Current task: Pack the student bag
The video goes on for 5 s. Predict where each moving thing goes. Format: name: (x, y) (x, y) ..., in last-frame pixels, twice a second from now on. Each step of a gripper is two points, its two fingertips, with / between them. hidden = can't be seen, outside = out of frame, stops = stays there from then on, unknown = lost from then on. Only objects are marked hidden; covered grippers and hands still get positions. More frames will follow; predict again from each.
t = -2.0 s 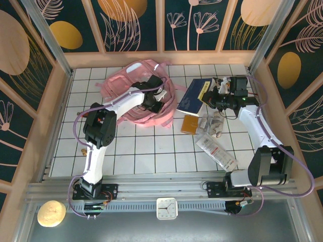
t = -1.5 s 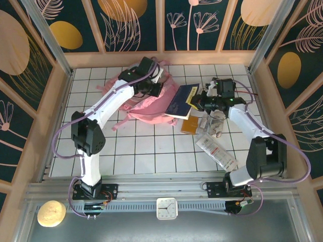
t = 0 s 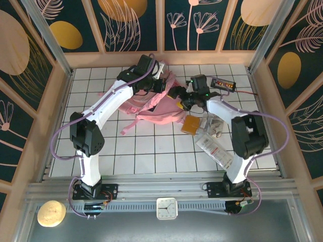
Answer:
pink backpack: (146, 94) (146, 93) (145, 93) (144, 93) (146, 91) (151, 87) (153, 85) (152, 83) (152, 81) stops
robot's left gripper: (164, 87)/(164, 87) (149, 98)/(166, 98) (125, 120)/(131, 115) (126, 121)/(130, 116) (130, 112)/(130, 111) (141, 93)/(141, 93) (144, 88)/(144, 88) (146, 87)/(146, 87) (150, 79)/(150, 79) stops
robot's right gripper: (168, 96)/(176, 104) (173, 99)/(185, 107) (156, 110)/(169, 115) (155, 104)/(170, 107) (146, 110)/(160, 112) (142, 106)/(155, 106) (150, 102)/(160, 102) (155, 97)/(163, 102) (157, 97)/(162, 105) (158, 85)/(162, 92) (156, 83)/(160, 90)

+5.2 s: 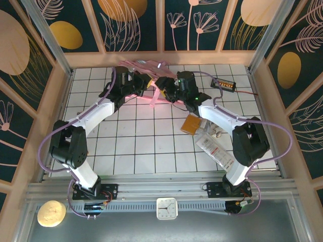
pink backpack: (152, 81) (153, 80) (153, 80) (154, 80) (156, 81) (155, 83) (152, 86) (149, 87) stops
robot's left gripper: (152, 79)/(152, 79) (154, 78)/(154, 78) (153, 78)/(153, 77) (155, 78)/(155, 78) (155, 82)/(155, 82) (147, 91)/(147, 91) (136, 110)/(144, 98) (145, 113)/(148, 99) (149, 113)/(151, 107) (149, 115)/(151, 109) (146, 116)/(146, 100)
robot's right gripper: (156, 83)/(161, 90) (157, 84)/(162, 90) (159, 84)/(161, 86) (163, 86)/(163, 86) (175, 97)/(175, 97) (178, 103)/(178, 103) (167, 108)/(168, 108) (157, 105)/(158, 106) (154, 109)/(154, 110) stops

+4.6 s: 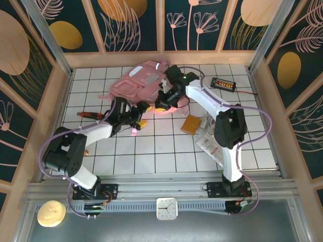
pink backpack: (148, 88) (147, 88) (147, 87) (144, 91) (141, 91) (144, 91) (155, 92) (166, 92) (165, 91) (161, 91) (158, 91)
robot's left gripper: (146, 120)/(150, 108) (146, 114)/(146, 98) (150, 105)/(150, 105) (141, 111)/(141, 110) (134, 109)/(134, 108) (131, 111)/(135, 107) (129, 98)/(137, 91) (131, 120)/(141, 108) (143, 115)/(148, 108) (138, 111)/(138, 110) (135, 109)/(136, 108)
robot's right gripper: (156, 110)/(156, 110) (154, 110)/(154, 110) (152, 112)/(152, 112) (159, 117)/(159, 117) (171, 114)/(171, 114) (169, 112)/(170, 112) (157, 116)/(157, 116) (151, 114)/(151, 114) (148, 113)/(148, 113) (160, 125)/(160, 125) (158, 114)/(162, 115)

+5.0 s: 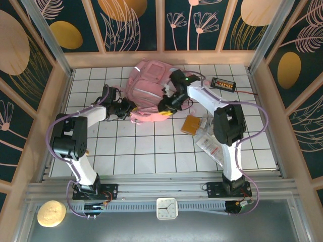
pink backpack: (158, 91) (159, 91) (159, 91) (159, 91) (158, 92) (156, 92) (153, 93) stops
robot's left gripper: (135, 109)/(136, 108) (136, 108)/(137, 107) (136, 109)/(137, 107) (137, 109)/(138, 108) (136, 112)/(137, 111) (133, 109)/(134, 108) (132, 109)/(133, 108) (124, 114)/(134, 104) (127, 104)/(140, 96) (127, 110)/(140, 103) (124, 112)/(138, 106)
robot's right gripper: (159, 114)/(163, 115) (139, 110)/(145, 111) (138, 113)/(144, 113) (140, 114)/(140, 114) (156, 121)/(156, 121) (177, 112)/(178, 112) (186, 103)/(186, 103) (185, 100)/(191, 102) (172, 93)/(178, 96) (177, 89)/(182, 89) (176, 95)/(181, 94)

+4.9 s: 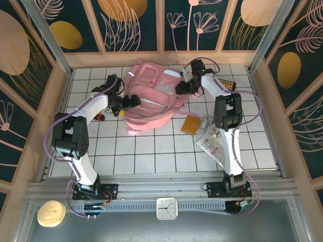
robot's left gripper: (124, 112)/(138, 105) (122, 114)/(136, 107) (120, 121)/(134, 112) (133, 129)/(137, 124) (134, 124)/(135, 122) (133, 123)/(134, 122) (133, 123)/(134, 122) (133, 123)/(134, 121) (133, 124)/(134, 123) (132, 126)/(134, 122) (118, 100)/(135, 98)
robot's right gripper: (176, 93)/(181, 93) (177, 99)/(182, 98) (177, 99)/(182, 99) (177, 99)/(183, 99) (178, 102)/(183, 103) (177, 105)/(182, 106) (178, 109)/(182, 109) (179, 109)/(180, 109) (172, 107)/(172, 107) (167, 96)/(167, 96) (168, 96)/(168, 96)

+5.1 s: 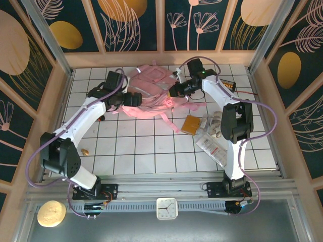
robot's left gripper: (120, 98)/(138, 99) (117, 92)/(134, 100) (137, 97)/(148, 108) (148, 103)/(148, 103) (148, 98)/(149, 98) (148, 98)/(148, 98) (149, 98)/(150, 98) (145, 95)/(152, 99) (140, 90)/(148, 97) (148, 95)/(148, 95) (154, 92)/(154, 92)
robot's right gripper: (168, 96)/(168, 96) (169, 95)/(170, 95) (169, 95)/(170, 95) (169, 95)/(170, 95) (174, 99)/(175, 99) (172, 101)/(172, 101) (160, 106)/(160, 106) (162, 107)/(162, 107) (170, 102)/(170, 102) (170, 102)/(171, 102) (161, 108)/(162, 108)

